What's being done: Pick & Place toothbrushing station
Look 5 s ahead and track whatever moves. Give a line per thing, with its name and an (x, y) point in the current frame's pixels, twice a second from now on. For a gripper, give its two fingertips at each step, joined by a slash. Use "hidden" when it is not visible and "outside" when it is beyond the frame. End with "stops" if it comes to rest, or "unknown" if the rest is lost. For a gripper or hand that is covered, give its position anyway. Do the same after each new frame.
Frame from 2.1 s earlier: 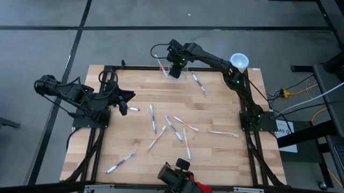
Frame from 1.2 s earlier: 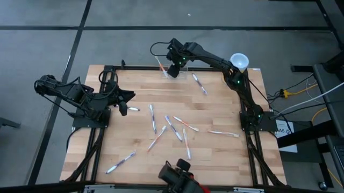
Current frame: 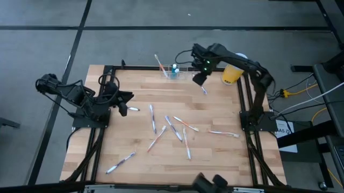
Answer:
purple and white toothbrush: (199, 84) (199, 84) (199, 84) (199, 86) (197, 90) (193, 84) (190, 76) (186, 68) (182, 66) (184, 66) (186, 65)
robot's right gripper: (201, 81)/(203, 77) (206, 93)/(208, 90) (207, 97)/(210, 94) (206, 96)/(206, 96) (198, 90)/(198, 90) (186, 75)/(186, 75) (182, 63)/(182, 63) (185, 59)/(185, 59) (184, 56)/(184, 56) (186, 56)/(186, 56) (189, 55)/(191, 56)

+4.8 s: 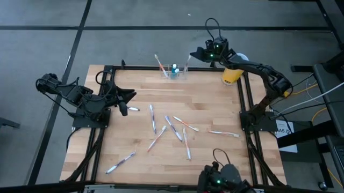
pink and white toothbrush: (224, 133) (224, 133) (224, 133) (223, 134) (223, 135) (223, 135) (198, 128) (179, 94) (170, 80) (162, 73) (161, 72)
robot's left gripper: (135, 91)/(137, 93) (133, 88)/(137, 93) (133, 93)/(136, 97) (136, 96)/(139, 101) (138, 97)/(141, 102) (140, 99)/(142, 104) (140, 99)/(142, 104) (140, 97)/(142, 102) (141, 94)/(143, 99) stops
robot's right gripper: (190, 54)/(191, 55) (191, 76)/(193, 76) (210, 113)/(213, 110) (233, 131)/(236, 128) (232, 135)/(234, 131) (230, 139)/(233, 136) (203, 138)/(203, 138) (182, 95)/(182, 95) (159, 83)/(159, 83) (160, 74)/(160, 74) (164, 69)/(164, 69)

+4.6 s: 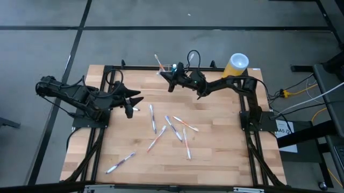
robot's right gripper: (161, 72)/(161, 72) (164, 69)/(164, 69) (163, 70)/(163, 70) (164, 69)/(164, 69) (159, 66)/(159, 66) (159, 73)/(159, 73) (161, 68)/(161, 68) (161, 65)/(160, 69) (163, 62)/(160, 67) (163, 62)/(161, 67) (168, 66)/(163, 68)

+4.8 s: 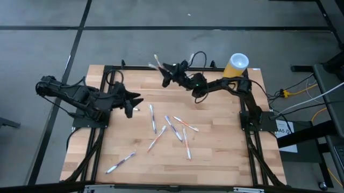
robot's left gripper: (140, 95)/(143, 99) (141, 81)/(146, 81) (154, 70)/(157, 70) (160, 67)/(162, 67) (153, 71)/(155, 71) (155, 63)/(158, 63) (161, 68)/(163, 69) (132, 91)/(135, 93) (121, 97)/(127, 97) (130, 111)/(134, 107) (126, 108)/(129, 104)
robot's right gripper: (163, 64)/(159, 68) (187, 65)/(179, 65) (221, 63)/(211, 60) (225, 63)/(214, 59) (226, 61)/(215, 58) (226, 60)/(215, 57) (226, 60)/(215, 57) (227, 63)/(216, 59) (227, 63)/(216, 60) (232, 63)/(221, 61) (232, 64)/(221, 61)

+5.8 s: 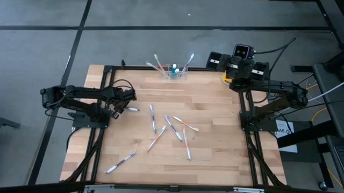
purple and white toothbrush: (125, 107) (136, 100) (148, 94) (149, 92) (148, 93) (148, 93) (148, 93) (148, 93) (148, 93) (150, 94) (154, 94)
robot's left gripper: (123, 108)/(125, 104) (128, 100)/(128, 99) (148, 84)/(148, 84) (144, 89)/(146, 88) (145, 85)/(149, 83) (150, 85)/(153, 84) (139, 84)/(143, 83) (141, 86)/(144, 85) (142, 87)/(145, 86) (144, 86)/(144, 86) (156, 82)/(156, 82)
robot's right gripper: (238, 62)/(227, 59) (240, 62)/(228, 59) (249, 60)/(237, 56) (248, 58)/(237, 54) (248, 58)/(236, 55) (254, 57)/(242, 53) (254, 59)/(242, 55) stops

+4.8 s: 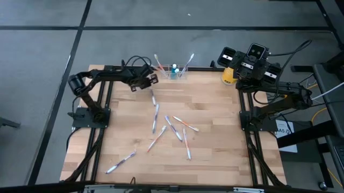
robot's left gripper: (150, 85)/(150, 85) (155, 86)/(156, 86) (153, 86)/(157, 85) (156, 89)/(160, 88) (155, 91)/(156, 91) (156, 90)/(156, 90) (154, 91)/(154, 92) (152, 88)/(158, 89) (154, 87)/(159, 88) (157, 87)/(157, 87) (163, 87)/(163, 87)
robot's right gripper: (256, 61)/(244, 56) (256, 60)/(244, 55) (258, 63)/(245, 58) (258, 63)/(246, 58) (267, 66)/(255, 61) (268, 66)/(255, 61) (267, 66)/(254, 60) (265, 66)/(253, 60) stops

